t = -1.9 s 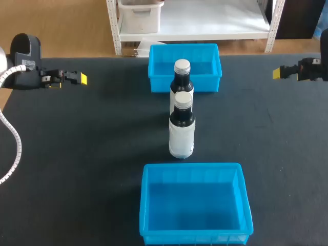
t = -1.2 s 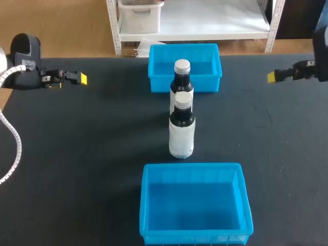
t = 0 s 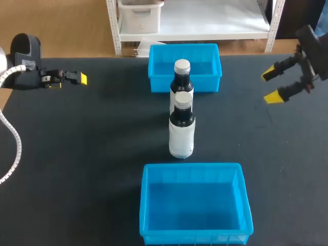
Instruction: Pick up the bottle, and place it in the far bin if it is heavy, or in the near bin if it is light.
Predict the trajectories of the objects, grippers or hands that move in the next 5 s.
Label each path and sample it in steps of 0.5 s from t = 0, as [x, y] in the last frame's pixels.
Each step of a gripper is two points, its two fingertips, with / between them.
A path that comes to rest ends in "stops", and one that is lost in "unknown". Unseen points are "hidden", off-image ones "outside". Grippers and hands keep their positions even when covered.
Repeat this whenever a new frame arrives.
dark bottle with white label and cap: [182, 128] [182, 128] [182, 128] [182, 128] [182, 128] [182, 128] [182, 128] [182, 128] [184, 118] [189, 99] [191, 89]
robot's right gripper: [266, 99]/[264, 79] [234, 110]/[233, 87] [211, 121]/[210, 96] [193, 123]/[191, 99] [182, 126]/[181, 103] [178, 127]/[177, 105] [176, 123]/[176, 105] [176, 118]/[176, 108] [176, 110]/[176, 99] [181, 89]/[181, 78] [183, 76]/[183, 65]

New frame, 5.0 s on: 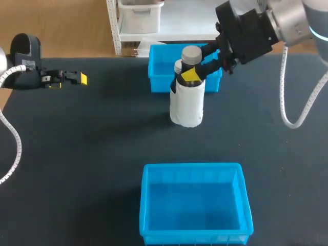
dark bottle with white label and cap: [191, 89] [183, 103] [180, 142] [176, 168] [172, 176] [172, 180] [172, 182] stops
robot's right gripper: [183, 76]/[183, 65] [177, 91]/[175, 77] [173, 135]/[170, 118] [169, 163]/[165, 146] [165, 170]/[162, 154] [164, 174]/[161, 159] [166, 176]/[162, 161] [171, 183]/[164, 151] [213, 156]/[209, 128] [232, 109]/[231, 84] [214, 90]/[213, 68]

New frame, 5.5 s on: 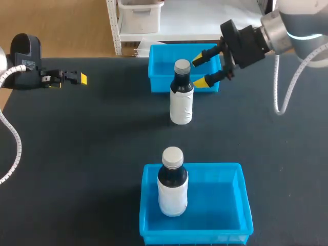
dark bottle with white label and cap: [181, 94] [181, 94] [181, 94] [181, 94] [182, 93] [183, 87] [187, 63] [191, 39] [188, 27] [174, 33] [169, 39]
robot's right gripper: [195, 85]/[194, 65] [184, 86]/[180, 68] [178, 88]/[176, 70] [177, 87]/[175, 71] [177, 83]/[176, 74] [178, 78]/[177, 69] [184, 53]/[182, 43] [186, 27]/[184, 18] [183, 13]/[182, 4] [168, 20]/[169, 12] [163, 28]/[165, 20]

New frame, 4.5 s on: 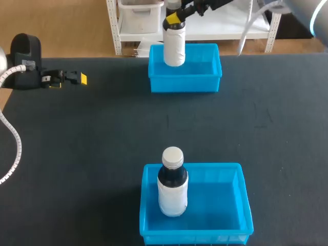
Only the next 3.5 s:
dark bottle with white label and cap: [174, 33] [169, 39] [169, 44] [169, 49] [168, 53] stops
robot's right gripper: [168, 20]/[169, 12] [163, 28]/[165, 20] [162, 32]/[165, 24] [163, 38]/[166, 30] [161, 42]/[164, 34] [161, 43]/[164, 36] [166, 47]/[173, 33] [195, 45]/[197, 32]

